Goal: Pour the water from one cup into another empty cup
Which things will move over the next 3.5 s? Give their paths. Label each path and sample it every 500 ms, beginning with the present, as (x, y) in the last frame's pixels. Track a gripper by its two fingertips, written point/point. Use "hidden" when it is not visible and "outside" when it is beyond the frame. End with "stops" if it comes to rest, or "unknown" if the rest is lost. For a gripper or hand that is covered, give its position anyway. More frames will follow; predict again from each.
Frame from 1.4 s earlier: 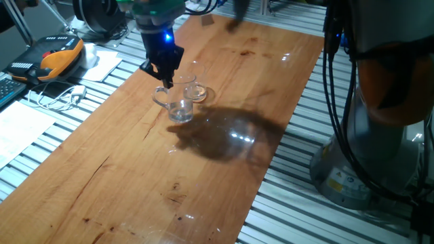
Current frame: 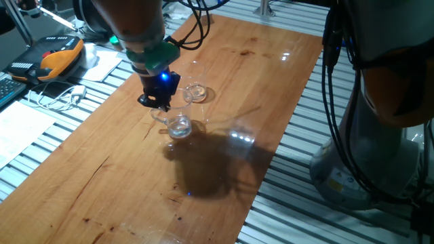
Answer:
gripper: (166, 109)/(167, 108) (166, 109)/(167, 108) (162, 111)/(170, 106) (157, 105)/(172, 98) (170, 90)/(175, 87) (183, 80)/(183, 80) (182, 83)/(182, 83) (182, 84)/(182, 84)

